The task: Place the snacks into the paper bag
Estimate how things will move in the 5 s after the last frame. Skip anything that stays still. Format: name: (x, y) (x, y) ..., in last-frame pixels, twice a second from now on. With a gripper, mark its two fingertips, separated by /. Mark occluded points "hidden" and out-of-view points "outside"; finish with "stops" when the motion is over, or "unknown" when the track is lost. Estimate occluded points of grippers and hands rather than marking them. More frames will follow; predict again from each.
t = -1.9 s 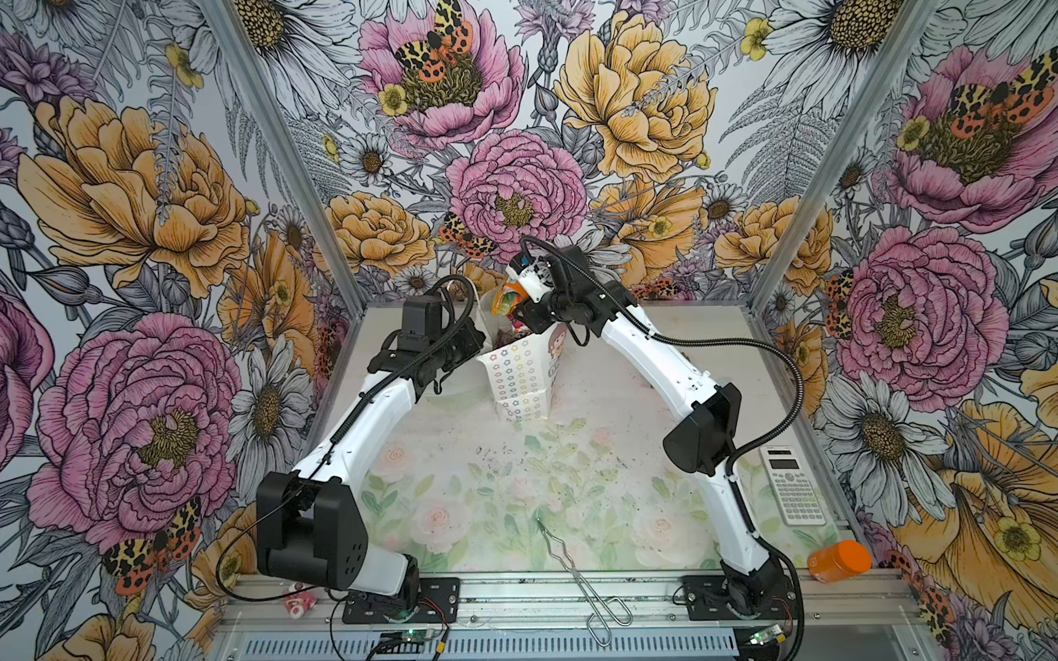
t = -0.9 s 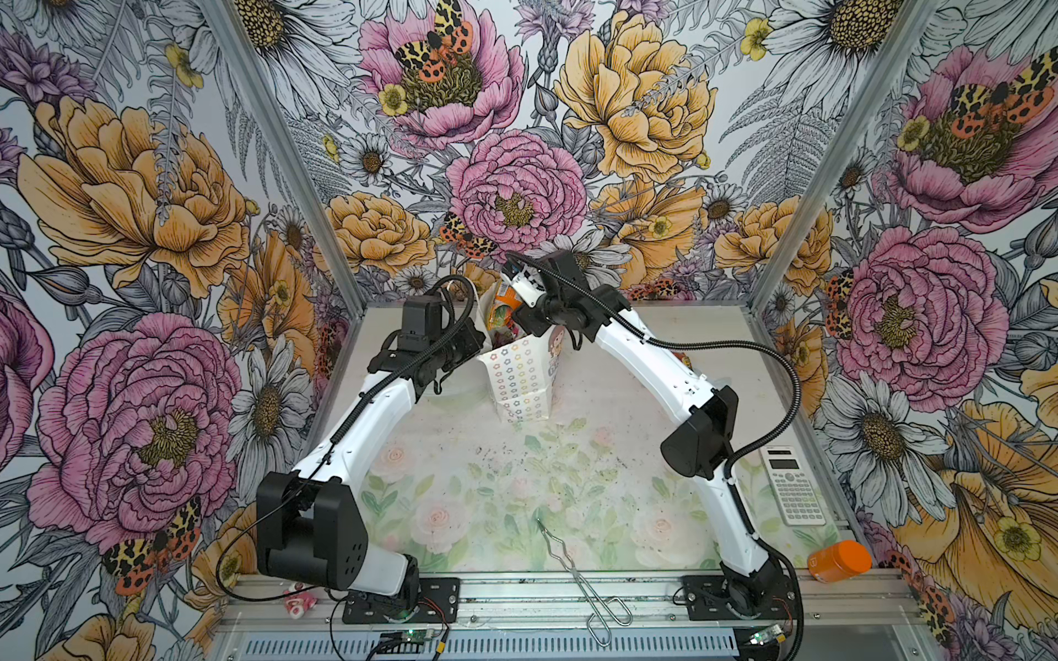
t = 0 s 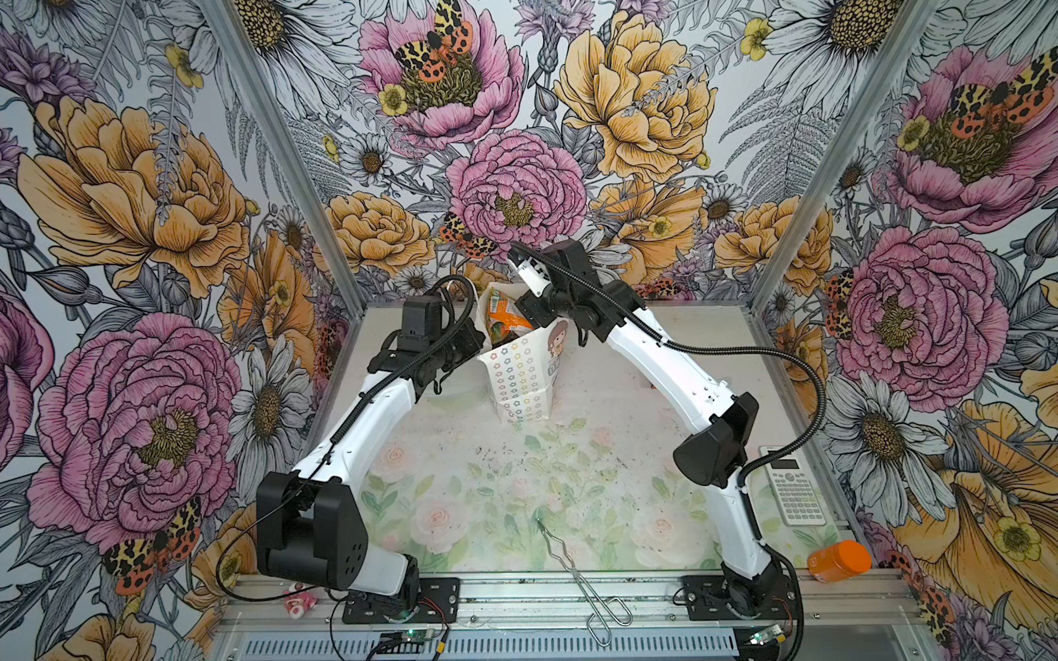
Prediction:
robot's right gripper: (520, 302)/(544, 279) (550, 287)/(587, 260) (626, 272)/(675, 266) (674, 290)/(712, 313) (679, 308)/(704, 342) (667, 325)/(685, 360) (669, 332)/(682, 368) (666, 344)/(678, 379) (662, 344)/(673, 379) (664, 351)/(676, 385) (666, 361)/(679, 396)

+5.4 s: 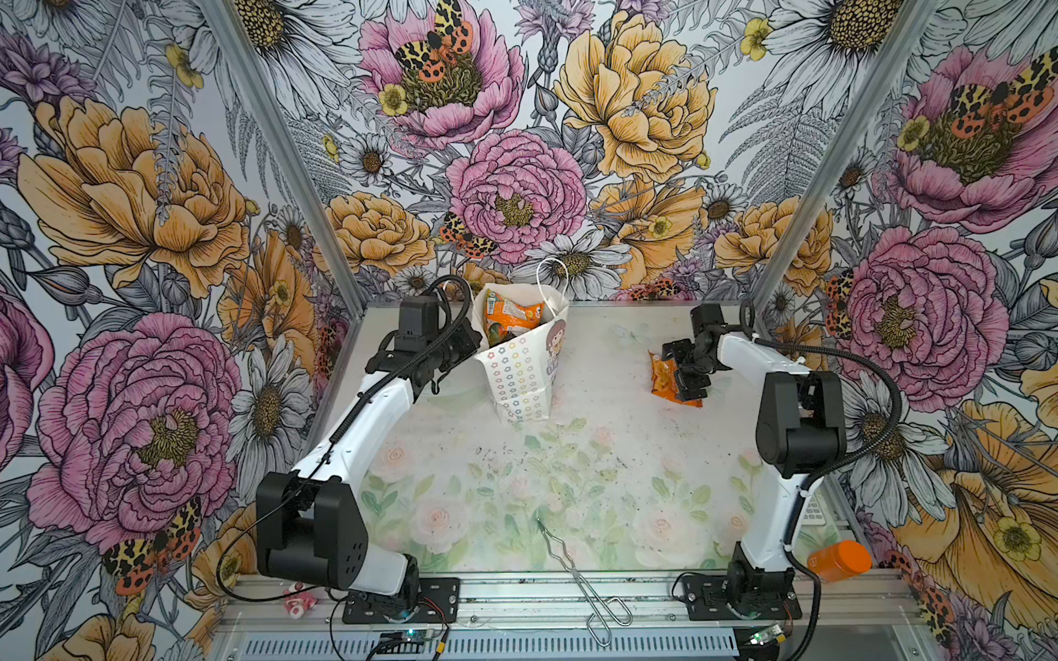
orange corn snack packet: (674, 378) (673, 376) (672, 376) (671, 374) (671, 346) (647, 295) (583, 246) (526, 269) (501, 290) (494, 302) (495, 313)
robot's right gripper: (664, 361)/(676, 397) (657, 368)/(671, 403) (656, 373)/(669, 399) (663, 380)/(672, 393) (668, 355)/(677, 363) (648, 318)/(654, 322) (588, 258)/(595, 257) (526, 278)/(532, 275) (505, 300)/(510, 297) (500, 314)/(505, 311) (504, 326)/(509, 323)

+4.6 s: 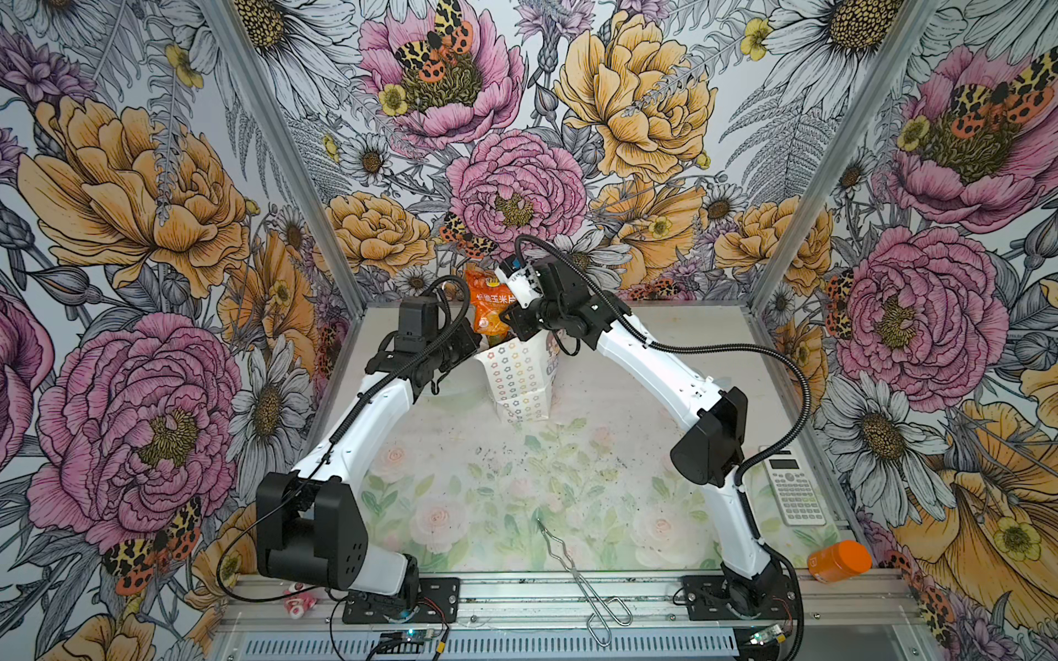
orange corn snack packet: (493, 304) (496, 315) (501, 323) (508, 332) stops
robot's left gripper: (480, 337)/(480, 336) (480, 337)/(480, 337) (480, 337)/(480, 337) (480, 337)/(480, 337) (480, 337)/(480, 337) (481, 337)/(482, 337) (477, 331)/(486, 324) (460, 322)/(476, 313) (427, 313)/(450, 301) (401, 332)/(431, 317) (396, 343)/(437, 326)
robot's right gripper: (501, 317)/(506, 313) (505, 328)/(509, 325) (513, 339)/(518, 335) (519, 319)/(536, 307) (512, 298)/(529, 287) (511, 308)/(527, 297) (504, 327)/(518, 315) (508, 307)/(524, 295) (568, 271)/(590, 259) (652, 307)/(678, 301) (680, 340)/(713, 338)

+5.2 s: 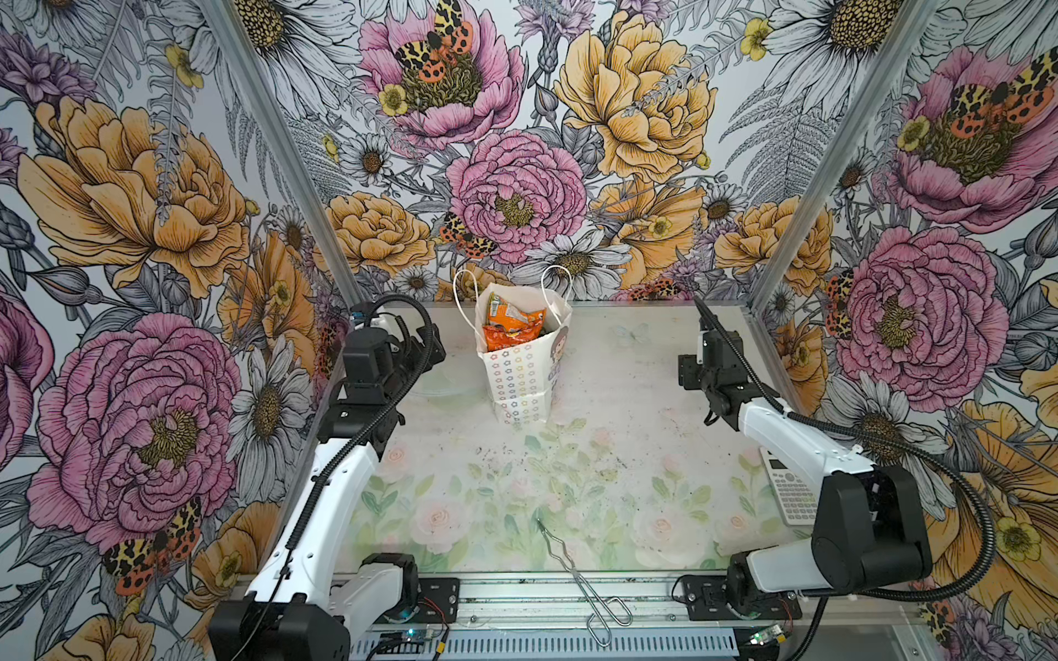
robot's left gripper: (394, 345)/(435, 328) (391, 355)/(433, 342) (391, 381)/(434, 375) stops
robot's right gripper: (686, 360)/(718, 359) (696, 381)/(727, 384) (697, 388)/(729, 392) stops

